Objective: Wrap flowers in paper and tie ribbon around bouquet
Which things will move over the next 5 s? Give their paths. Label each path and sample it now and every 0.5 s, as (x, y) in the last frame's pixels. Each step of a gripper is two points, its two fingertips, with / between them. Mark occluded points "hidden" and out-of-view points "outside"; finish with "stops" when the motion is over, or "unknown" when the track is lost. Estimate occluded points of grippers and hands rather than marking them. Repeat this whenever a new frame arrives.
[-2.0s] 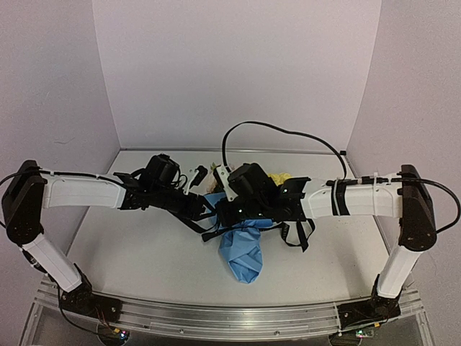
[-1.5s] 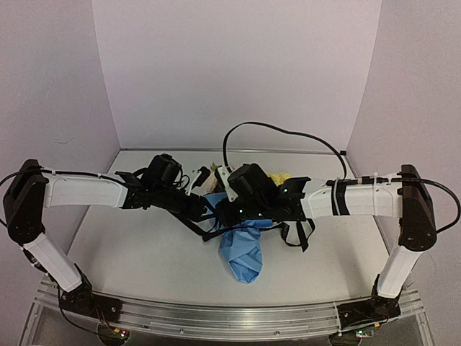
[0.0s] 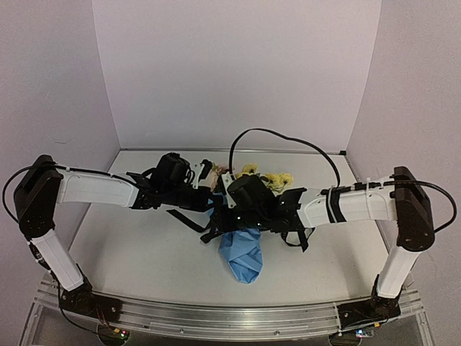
left gripper: (218, 200)/(215, 205) (214, 200)/(211, 205) (209, 200)/(206, 206) (205, 202)/(203, 208) (210, 210)/(208, 215) (216, 215)/(214, 218) (223, 216)/(221, 220) (227, 216)/(224, 221) (227, 213)/(224, 220) (227, 210)/(224, 219) (227, 208)/(224, 217)
right gripper: (215, 228)/(213, 221) (219, 228)/(216, 222) (222, 229)/(220, 223) (226, 229)/(223, 223) (230, 227)/(228, 221) (235, 222)/(232, 216) (236, 218)/(234, 210) (244, 215)/(240, 207) (260, 215)/(256, 208) (276, 215)/(271, 209) (297, 225)/(290, 218)

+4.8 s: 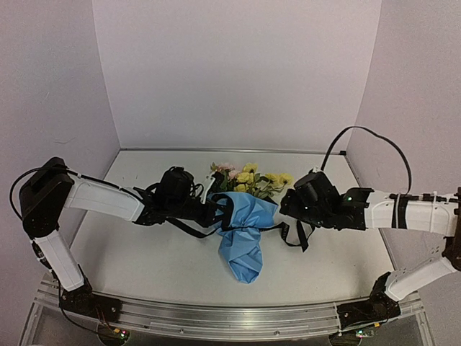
black ribbon: (243, 227) (243, 227) (243, 227) (238, 223) (234, 220) (232, 217) (230, 217) (231, 219) (230, 213) (227, 208) (224, 213)
left gripper: (227, 208)/(224, 218) (228, 208)/(225, 217) (228, 208)/(225, 218) (228, 208)/(225, 218) (228, 208)/(225, 218) (228, 208)/(225, 217) (227, 209)/(224, 217) (226, 210)/(223, 218) (227, 209)/(224, 218) (231, 213)/(228, 222) (235, 217)/(232, 225)
right gripper: (286, 215)/(280, 210) (312, 238)/(302, 228) (308, 235)/(302, 228) (302, 212)/(297, 206) (295, 189)/(291, 185) (280, 184)/(277, 180) (276, 185)/(274, 181) (281, 206)/(279, 202) (260, 182)/(257, 178) (234, 161)/(232, 157) (218, 166)/(215, 163)

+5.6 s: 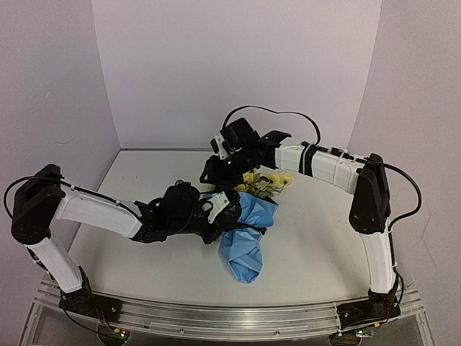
left gripper: (238, 221)/(235, 227) (238, 222)/(234, 227) (237, 222)/(234, 227) (236, 222)/(233, 226) (235, 222)/(232, 227) (231, 220)/(228, 226) (228, 217)/(224, 223) (227, 215)/(222, 222) (227, 214)/(222, 222) (228, 217)/(223, 223) (228, 218)/(224, 223)
right gripper: (204, 183)/(201, 180) (225, 187)/(222, 184) (230, 189)/(227, 185) (228, 193)/(225, 188) (231, 195)/(227, 190) (236, 189)/(233, 184) (235, 185)/(232, 179) (235, 187)/(231, 182) (238, 189)/(235, 184) (235, 188)/(232, 183) (238, 180)/(235, 175)

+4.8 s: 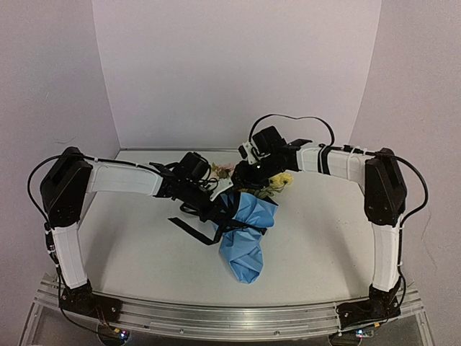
left gripper: (228, 218)/(224, 223) (228, 218)/(224, 223) (230, 216)/(225, 223) (228, 216)/(224, 222) (228, 214)/(224, 221) (227, 215)/(222, 222) (223, 209)/(218, 220) (211, 197)/(205, 212) (179, 186)/(174, 193) (187, 197)/(177, 203) (188, 202)/(183, 206)
right gripper: (234, 187)/(231, 182) (243, 171)/(238, 167) (261, 186)/(245, 174) (257, 192)/(241, 174) (252, 192)/(241, 176) (248, 189)/(243, 182) (242, 186)/(239, 183) (235, 184)/(232, 181) (234, 184)/(231, 181) (233, 182)/(230, 179) (231, 177)/(229, 175)

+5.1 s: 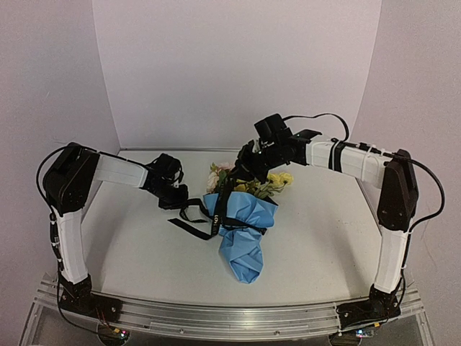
black ribbon: (217, 216) (216, 213) (217, 213) (220, 215) (227, 220) (233, 226) stops
left gripper: (188, 203)/(184, 206) (196, 186)/(192, 189) (203, 178)/(200, 181) (219, 186)/(216, 190) (243, 196)/(238, 203) (253, 197)/(243, 209) (226, 176)/(225, 180) (228, 187)/(224, 194) (231, 189)/(227, 197) (233, 191)/(228, 199) (235, 192)/(230, 200)
right gripper: (231, 177)/(228, 174) (228, 177)/(225, 174) (229, 179)/(226, 177) (231, 179)/(228, 176) (232, 178)/(229, 175) (233, 178)/(230, 175) (233, 182)/(230, 179) (231, 184)/(228, 181) (231, 186)/(228, 183) stops

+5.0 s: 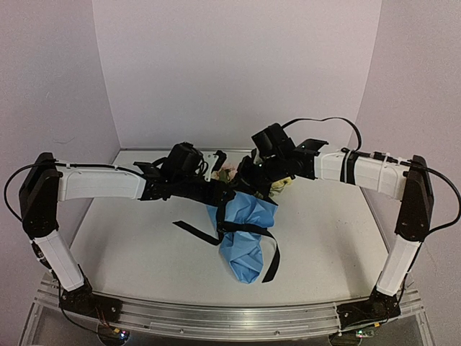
left gripper: (236, 192)/(230, 200) (235, 194)/(230, 200) (237, 196)/(230, 204) (236, 196)/(233, 203) (233, 197)/(231, 202) (230, 199)/(229, 203) (229, 199)/(227, 203) (227, 197)/(226, 201) (228, 197)/(226, 201) (228, 194)/(227, 198) (228, 192)/(227, 196)
right gripper: (230, 188)/(228, 185) (230, 189)/(227, 186) (230, 189)/(227, 186) (231, 186)/(228, 183) (236, 190)/(231, 184) (246, 201)/(237, 195) (245, 214)/(238, 210) (244, 226)/(237, 222) (246, 229)/(241, 226) (251, 225)/(247, 223) (254, 221)/(251, 218)

